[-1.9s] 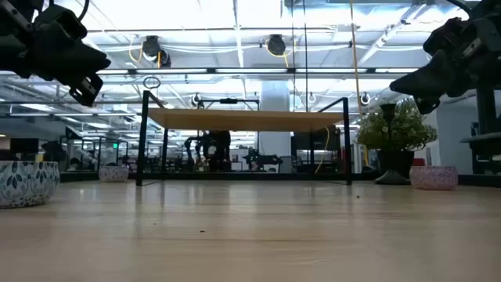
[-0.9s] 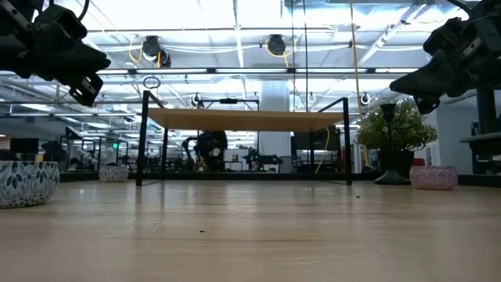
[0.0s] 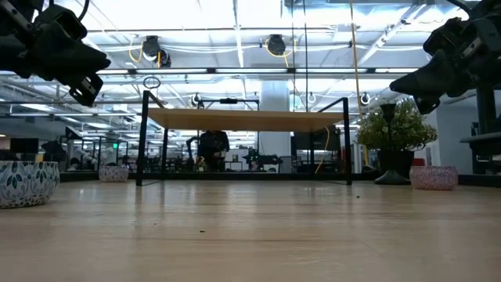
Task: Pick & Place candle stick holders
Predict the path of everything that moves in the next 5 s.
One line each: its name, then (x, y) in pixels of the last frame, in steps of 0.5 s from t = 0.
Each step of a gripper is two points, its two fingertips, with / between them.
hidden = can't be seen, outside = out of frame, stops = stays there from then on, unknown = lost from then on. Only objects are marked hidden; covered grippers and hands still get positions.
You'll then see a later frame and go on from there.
robot's left gripper: (109, 65)/(105, 60) (109, 65)/(105, 60) (129, 42)/(127, 37) (136, 35)/(137, 31) (133, 56)/(136, 56) (128, 81)/(130, 82) (126, 82)/(128, 83) (105, 107)/(109, 108) (106, 115)/(122, 116) (125, 119)/(137, 120) (108, 142)/(114, 146)
robot's right gripper: (390, 88)/(390, 88) (390, 88)/(390, 88) (390, 88)/(390, 88) (387, 70)/(387, 70) (386, 63)/(386, 63) stops

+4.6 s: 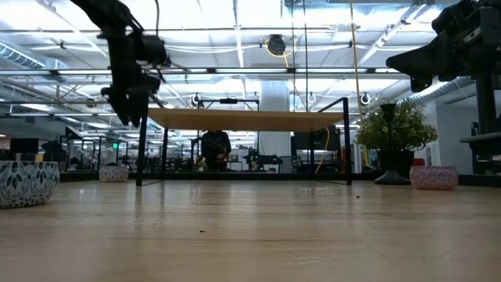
robot's left gripper: (127, 126)/(137, 129) (109, 143)/(114, 146) (108, 158)/(119, 159) (107, 158)/(119, 161) (110, 160)/(123, 161) (108, 159)/(118, 161) (114, 157)/(128, 158) (121, 153)/(136, 152) (116, 157)/(132, 156) (114, 162)/(131, 161) (118, 163)/(136, 163)

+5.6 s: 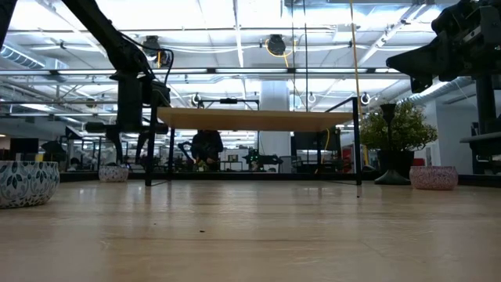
small pale pink patterned candle holder: (114, 174) (114, 174) (114, 174) (115, 174) (116, 172) (123, 143) (129, 114) (161, 77) (199, 79) (188, 100) (190, 108)
robot's left gripper: (121, 163)/(134, 163) (121, 164)/(129, 164) (122, 170)/(131, 170) (124, 170)/(132, 170) (128, 170)/(129, 170) (133, 159)/(134, 159) (141, 112)/(141, 112) (174, 64)/(174, 64) (211, 73)/(211, 73) (200, 99)/(200, 99) (202, 107)/(202, 107)

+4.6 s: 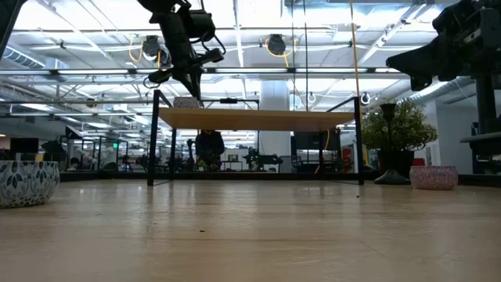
small pale pink patterned candle holder: (186, 104) (191, 109) stops
robot's left gripper: (199, 100)/(199, 100) (202, 107)/(202, 107) (202, 108)/(208, 105) (203, 61)/(210, 55) (141, 9)/outside (82, 38)/(81, 32) (37, 112)/(32, 108) (48, 148)/(39, 141) (39, 165)/(26, 160) (33, 176)/(21, 173) (39, 178)/(38, 178)

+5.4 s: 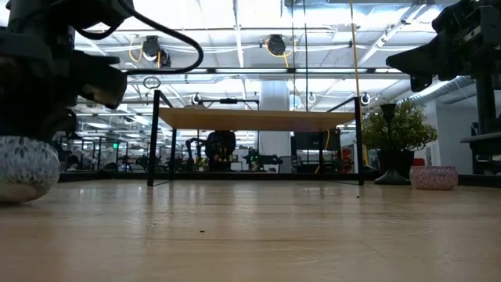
blue and white floral candle holder: (16, 169) (61, 115) (132, 75) (180, 67) (185, 82) (191, 97) (191, 101) stops
robot's left gripper: (25, 181)/(25, 181) (58, 147)/(58, 146) (150, 65)/(150, 65) (189, 80)/(189, 80) (184, 99)/(184, 99) (187, 99)/(187, 99) (187, 97)/(188, 98) (173, 54)/(176, 51) outside outside outside

